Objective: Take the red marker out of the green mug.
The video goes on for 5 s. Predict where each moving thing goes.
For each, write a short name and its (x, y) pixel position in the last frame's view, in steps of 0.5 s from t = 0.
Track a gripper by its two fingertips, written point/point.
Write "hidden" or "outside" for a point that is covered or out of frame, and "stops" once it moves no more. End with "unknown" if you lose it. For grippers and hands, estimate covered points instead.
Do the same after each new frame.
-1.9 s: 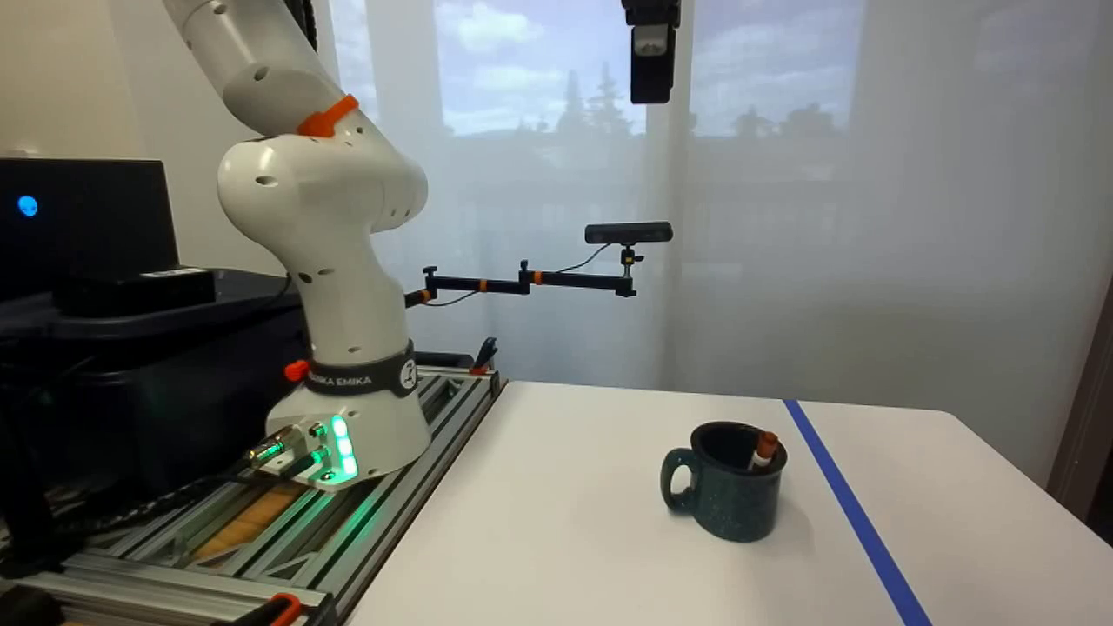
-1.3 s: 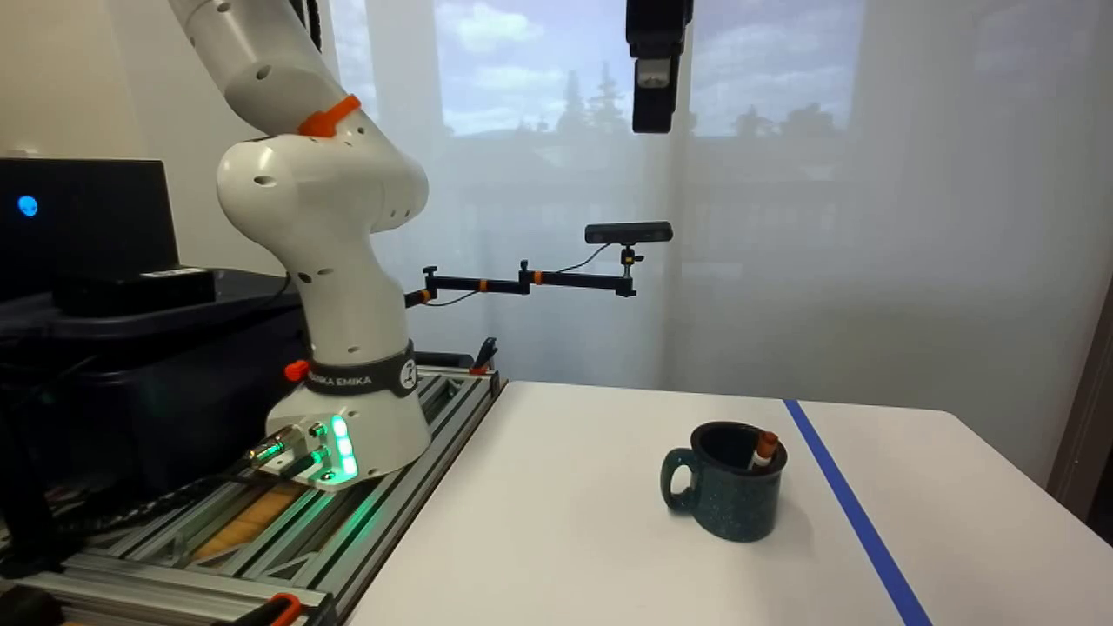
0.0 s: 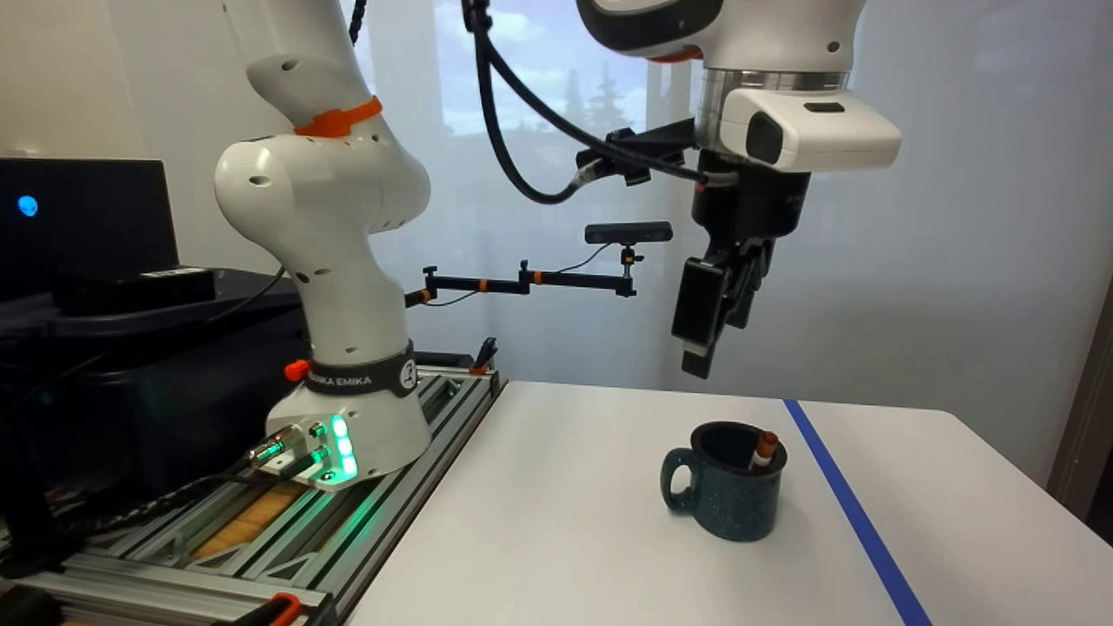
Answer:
gripper: (695, 374)/(730, 329) (707, 408)/(744, 363) (706, 413)/(745, 367) (730, 435)/(773, 386) (742, 459)/(786, 412) (753, 469)/(795, 423) (762, 468)/(804, 423) (755, 457)/(796, 418) (761, 454)/(786, 431) (768, 448)/(778, 440) (767, 431)/(777, 422)

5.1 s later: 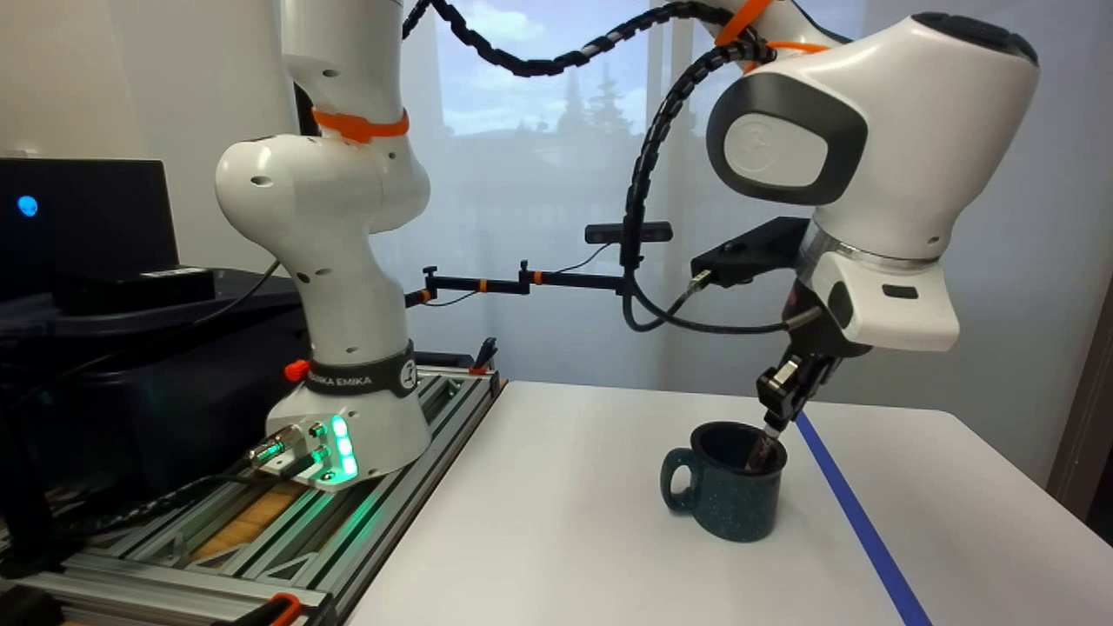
red marker: (758, 457) (789, 405) (775, 392) (680, 405) (645, 467) (651, 518) (676, 551) (706, 565) stops
gripper: (773, 426)/(783, 418) (802, 387)/(812, 378) (794, 371)/(807, 362) (682, 388)/(696, 381) (641, 466)/(654, 457) (664, 527)/(672, 515) (708, 579)/(714, 566) (755, 595)/(762, 567) (814, 564)/(820, 500) (862, 475)/(855, 418) (822, 421)/(810, 377)

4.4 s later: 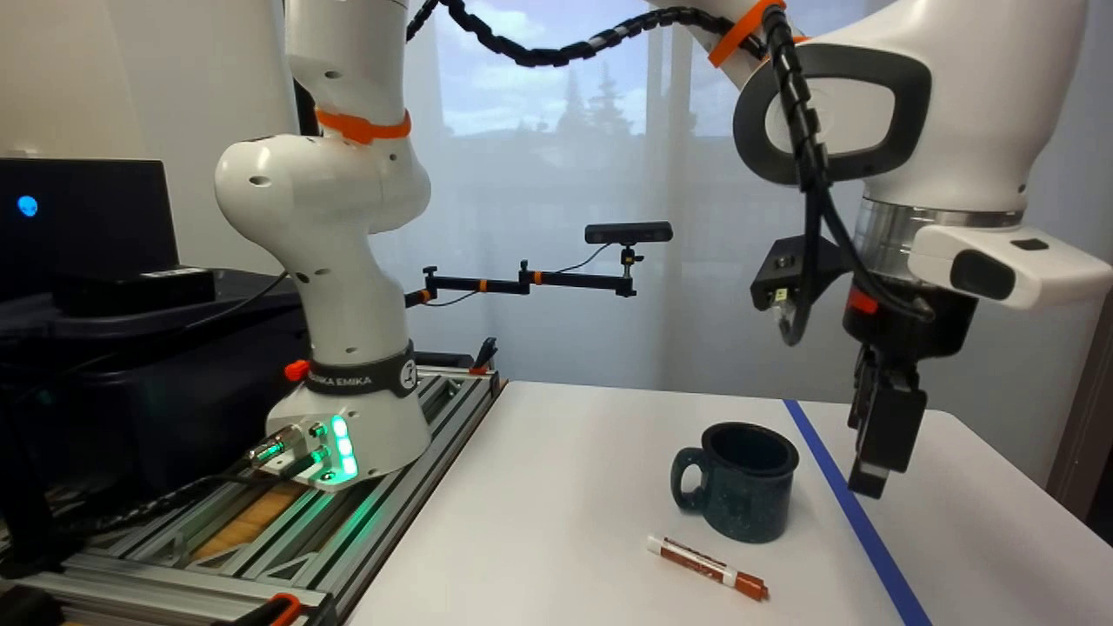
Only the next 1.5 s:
gripper: (863, 493)/(858, 433) (828, 427)/(818, 381) (813, 416)/(799, 374) (813, 416)/(798, 374)

